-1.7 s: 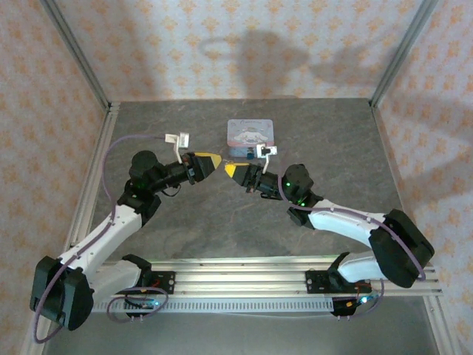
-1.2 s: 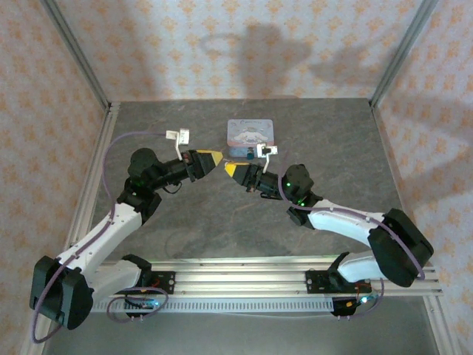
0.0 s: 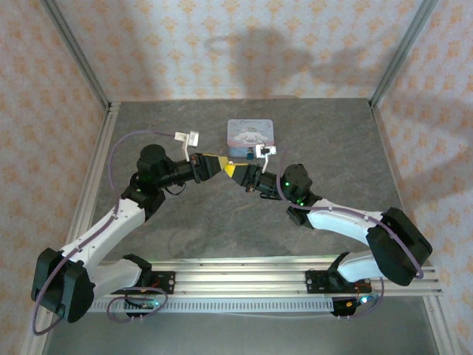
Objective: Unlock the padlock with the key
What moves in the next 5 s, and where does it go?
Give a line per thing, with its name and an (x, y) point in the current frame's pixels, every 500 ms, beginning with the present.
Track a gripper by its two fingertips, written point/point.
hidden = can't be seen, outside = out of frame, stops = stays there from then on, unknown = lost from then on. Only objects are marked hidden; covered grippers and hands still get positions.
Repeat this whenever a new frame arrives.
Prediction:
small silver keys on a ring: (229, 162) (224, 167) (220, 171) (218, 182) (218, 184) (219, 179) (220, 174) (220, 173) (220, 174) (221, 175) (222, 179)
robot's left gripper: (224, 158)/(227, 159) (226, 158)/(226, 158) (220, 160)/(220, 160) (219, 179)/(219, 179) (219, 182)/(219, 182) (211, 167)/(218, 174) (216, 165)/(219, 168) (219, 169)/(220, 171) (219, 172)/(219, 172) stops
robot's right gripper: (227, 167)/(227, 167) (225, 169)/(225, 169) (230, 183)/(237, 177) (224, 193)/(231, 182) (217, 192)/(217, 191) (220, 181)/(220, 181) (219, 174)/(219, 174) (218, 176)/(219, 176) (218, 178)/(218, 178) (223, 176)/(225, 173) (237, 166)/(241, 163)

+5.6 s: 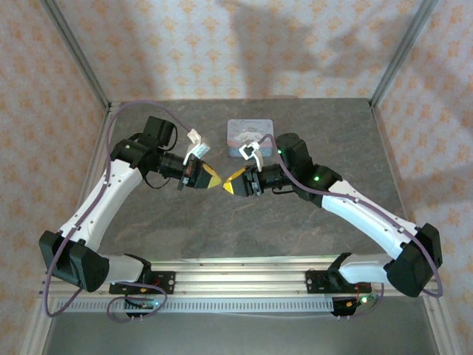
small silver keys on a ring: (221, 184) (220, 190) (223, 185) (232, 193) hidden hidden hidden hidden (235, 195) (236, 195) (232, 193)
robot's left gripper: (220, 181)/(220, 181) (220, 182)/(220, 182) (220, 179)/(220, 179) (206, 179)/(215, 185) (234, 184)/(239, 196) (234, 185)/(235, 196) (229, 186)/(230, 195) (230, 188)/(231, 196) (232, 194)/(232, 194) stops
robot's right gripper: (226, 186)/(228, 182) (223, 186)/(224, 185) (223, 181)/(223, 181) (246, 180)/(252, 180) (271, 192)/(277, 194) (270, 190)/(276, 192) (270, 190)/(275, 192) (269, 190)/(275, 192) (268, 189)/(273, 191) (267, 190)/(272, 193) (264, 188)/(269, 191)

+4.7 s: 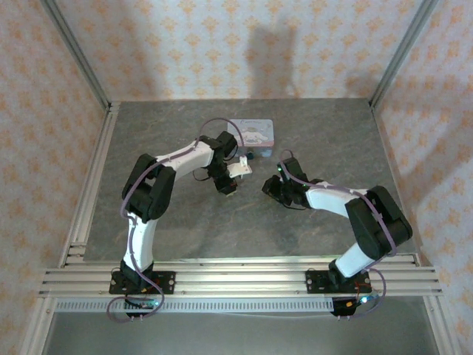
small silver keys on a ring: (231, 194) (232, 192) (230, 186) (225, 176) (227, 173) stops
robot's left gripper: (232, 192)/(232, 192) (234, 190)/(234, 190) (232, 184)/(232, 185) (224, 174)/(224, 174) (226, 171)/(226, 171) stops
robot's right gripper: (265, 188)/(270, 192) (263, 188)/(268, 191) (259, 182)/(263, 187) (243, 156)/(248, 167) (237, 162)/(241, 169) (238, 173)/(240, 178) (233, 159)/(233, 167) (230, 162)/(231, 170) stops

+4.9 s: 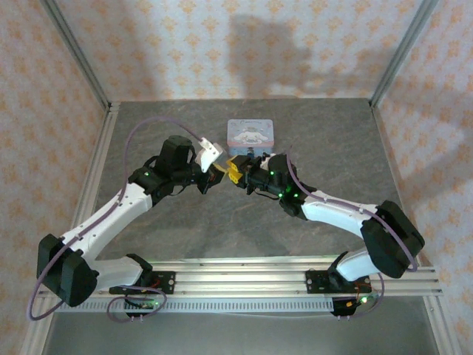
small silver keys on a ring: (227, 173) (228, 169) (229, 168) (229, 169) (228, 170) (230, 170) (233, 169) (231, 166) (230, 159) stops
robot's left gripper: (226, 172)/(226, 172) (227, 166)/(227, 166) (227, 165)/(227, 165) (227, 166)/(227, 166) (226, 170)/(226, 170) (225, 172)/(225, 172) (214, 169)/(223, 174) (223, 161)/(228, 162) (226, 157)/(229, 158) stops
robot's right gripper: (228, 162)/(228, 169) (228, 159)/(227, 166) (228, 158)/(227, 166) (226, 157)/(226, 166) (228, 158)/(227, 164) (228, 163)/(228, 163) (238, 160)/(238, 160) (229, 157)/(229, 157) (227, 148)/(228, 148) stops

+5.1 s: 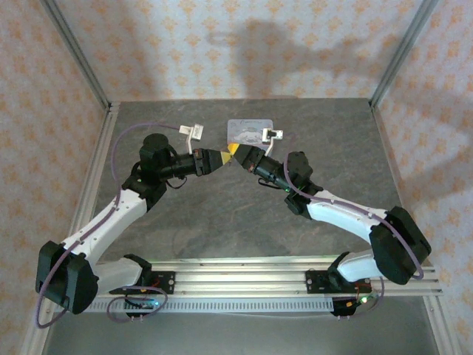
small silver keys on a ring: (231, 158) (232, 156) (231, 155) (229, 159) (225, 165) (222, 172) (217, 172) (218, 170) (218, 172) (219, 180) (220, 192)
blue and pink tin box: (251, 138) (251, 138) (251, 138) (251, 138) (251, 138) (251, 138) (251, 137) (251, 135) (251, 134) (248, 143) (244, 157)
robot's left gripper: (228, 155)/(230, 156) (228, 155)/(230, 155) (229, 155)/(229, 155) (227, 159)/(227, 159) (222, 168)/(223, 168) (220, 172)/(220, 172) (215, 171)/(215, 171) (216, 169)/(216, 169) (216, 169)/(216, 169) (216, 179)/(216, 179) (215, 201)/(215, 201)
robot's right gripper: (230, 146)/(230, 146) (230, 144)/(230, 144) (229, 145)/(229, 145) (228, 148)/(230, 149) (244, 143)/(255, 148) (245, 159)/(257, 160) (249, 154)/(260, 155) (246, 153)/(256, 154) (248, 152)/(252, 152) (250, 162)/(253, 162) (238, 178)/(241, 179)

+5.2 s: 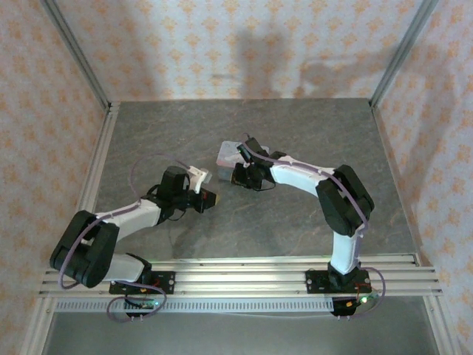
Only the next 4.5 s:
small silver keys on a ring: (220, 197) (220, 191) (221, 188) (224, 186) (226, 184) (227, 182) (227, 181) stops
robot's left gripper: (218, 197)/(218, 197) (218, 190)/(218, 190) (218, 189)/(218, 189) (225, 187)/(225, 187) (225, 186)/(225, 186) (225, 184)/(225, 184) (225, 182)/(225, 183) stops
robot's right gripper: (235, 182)/(237, 183) (231, 176)/(234, 177) (232, 173)/(234, 175) stops

